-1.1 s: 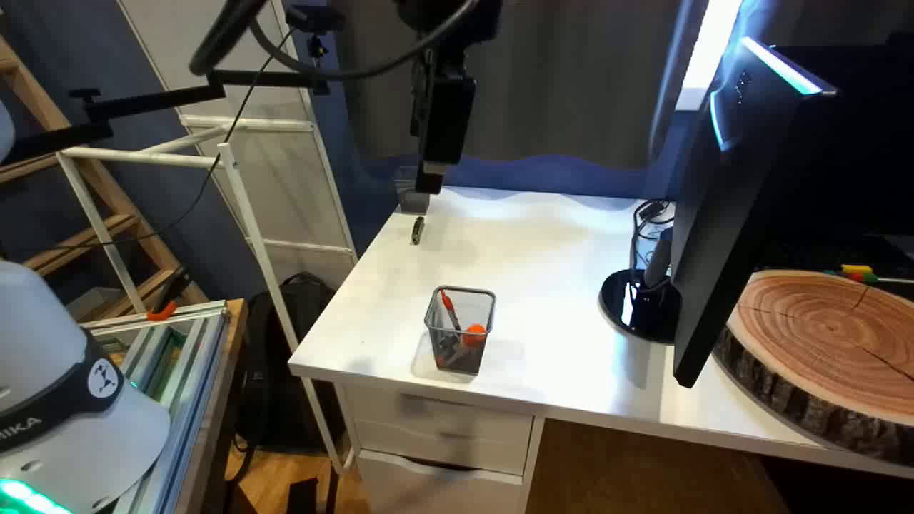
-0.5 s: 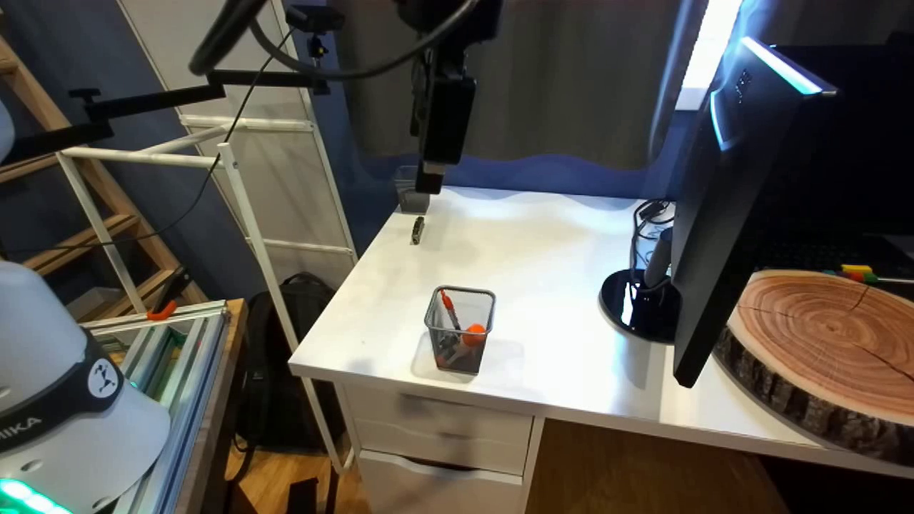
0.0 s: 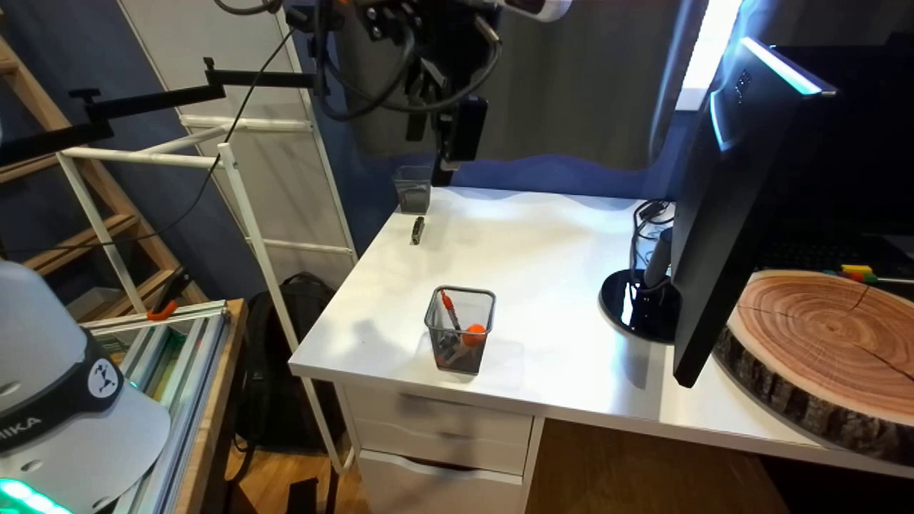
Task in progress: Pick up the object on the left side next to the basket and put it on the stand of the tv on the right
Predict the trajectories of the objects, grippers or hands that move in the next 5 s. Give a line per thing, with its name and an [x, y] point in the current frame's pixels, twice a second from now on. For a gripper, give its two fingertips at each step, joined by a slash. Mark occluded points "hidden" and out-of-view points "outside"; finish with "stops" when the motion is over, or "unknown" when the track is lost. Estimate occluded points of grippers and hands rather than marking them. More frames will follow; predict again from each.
gripper: [441, 186]/[417, 145] [461, 201]/[424, 174] [469, 200]/[428, 177] [469, 214]/[428, 198] [451, 212]/[413, 196] [431, 231]/[395, 217] [446, 235]/[409, 230] [447, 226]/[412, 223] [440, 231]/[405, 228] [435, 240]/[412, 240] [435, 239]/[428, 240]

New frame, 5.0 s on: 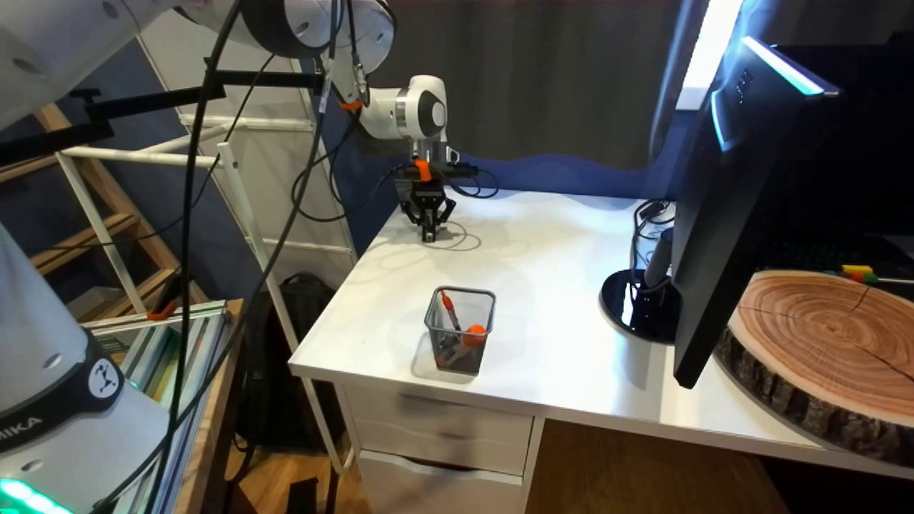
small dark metallic clip-like object: [428, 230] [454, 230] [473, 236] [529, 261] [563, 270] [580, 273] [595, 277] [600, 278] [606, 285] [614, 289] [619, 289]
gripper: [435, 239]/[428, 240] [461, 239]/[453, 240] [479, 245]/[471, 245] [540, 274]/[532, 274] [567, 282]/[558, 282] [605, 278]/[594, 280] [613, 282]/[602, 284] [614, 286]/[603, 289] [618, 292]/[607, 296] [632, 293]/[622, 298] [635, 292]/[617, 299]

